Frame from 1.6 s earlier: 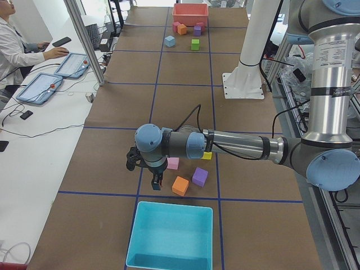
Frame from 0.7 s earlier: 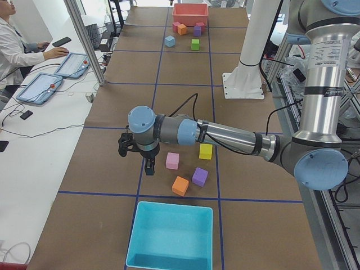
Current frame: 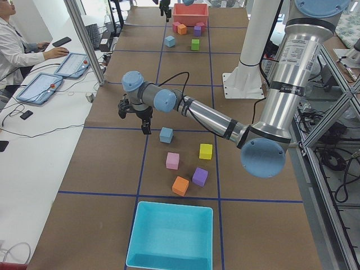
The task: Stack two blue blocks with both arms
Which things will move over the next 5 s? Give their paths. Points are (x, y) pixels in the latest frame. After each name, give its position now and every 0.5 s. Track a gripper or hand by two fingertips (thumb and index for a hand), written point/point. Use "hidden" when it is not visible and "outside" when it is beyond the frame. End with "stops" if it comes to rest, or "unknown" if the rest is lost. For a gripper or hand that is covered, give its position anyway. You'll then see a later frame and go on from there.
hand on the right: (63, 49)/(69, 52) (77, 40)/(82, 42) (90, 31)/(95, 31) (79, 31)/(84, 30) (53, 36)/(58, 37) (24, 47)/(30, 49) (4, 74)/(8, 77) outside outside outside outside
hand on the left: (46, 45)/(51, 43) outside outside outside outside (45, 44)/(50, 42) (44, 37)/(47, 35) (44, 37)/(48, 35) (45, 37)/(49, 35) (43, 35)/(46, 32) (40, 31)/(42, 27)
robot's left gripper: (149, 134)/(150, 119) (154, 128)/(155, 114) (155, 131)/(156, 118) (155, 134)/(158, 121) (156, 133)/(159, 120) (158, 138)/(161, 126) (161, 138)/(164, 125) (163, 138)/(166, 126) (163, 138)/(166, 126) (163, 138)/(165, 128) (164, 135)/(165, 128)
robot's right gripper: (167, 21)/(162, 15) (170, 31)/(164, 26) (169, 36)/(163, 31) (169, 37)/(163, 32) (171, 38)/(165, 33) (172, 39)/(165, 35) (172, 39)/(166, 35) (172, 41)/(165, 36) (172, 42)/(166, 38) (173, 44)/(167, 40) (172, 44)/(168, 42)

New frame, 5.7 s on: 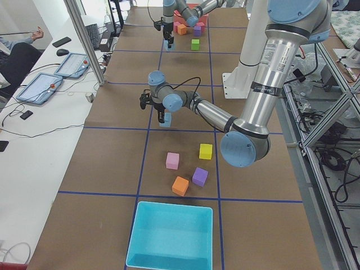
light blue block: (165, 119) (162, 106) (161, 98) (161, 93) (161, 88) (164, 84) (168, 79) (171, 76) (173, 76) stops
light blue block: (168, 46) (172, 59) hidden hidden (175, 83) stops
hand on the left: (39, 31)/(39, 27) (38, 31)/(37, 27) (35, 28)/(35, 24) (30, 22)/(31, 18) (25, 16)/(26, 12) (17, 15)/(17, 11) (8, 15)/(8, 11) (1, 16)/(1, 12) (1, 17)/(1, 13) stops
robot's left gripper: (162, 122)/(163, 115) (160, 108)/(159, 101) (159, 101)/(157, 94) (159, 95)/(156, 89) (160, 92)/(157, 86) (163, 85)/(161, 79) (167, 79)/(166, 74) (170, 78)/(169, 73) (172, 79)/(172, 73) (174, 79)/(173, 73) (174, 79)/(173, 70)
robot's right gripper: (170, 48)/(167, 44) (171, 62)/(170, 58) (170, 74)/(170, 70) (172, 83)/(173, 77) (173, 85)/(174, 78) (167, 76)/(169, 69) (161, 65)/(162, 59) (159, 59)/(160, 53) stops

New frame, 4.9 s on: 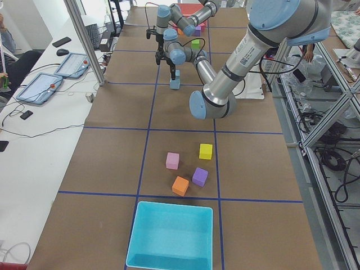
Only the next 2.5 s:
robot's left gripper: (173, 79)/(173, 71) (173, 76)/(173, 66) (163, 84)/(165, 73) (148, 117)/(154, 104) (148, 157)/(154, 141) (155, 181)/(159, 163)
robot's right gripper: (160, 59)/(160, 53) (158, 55)/(159, 48) (156, 33)/(157, 27) (163, 10)/(164, 5) (176, 3)/outside (179, 3)/outside

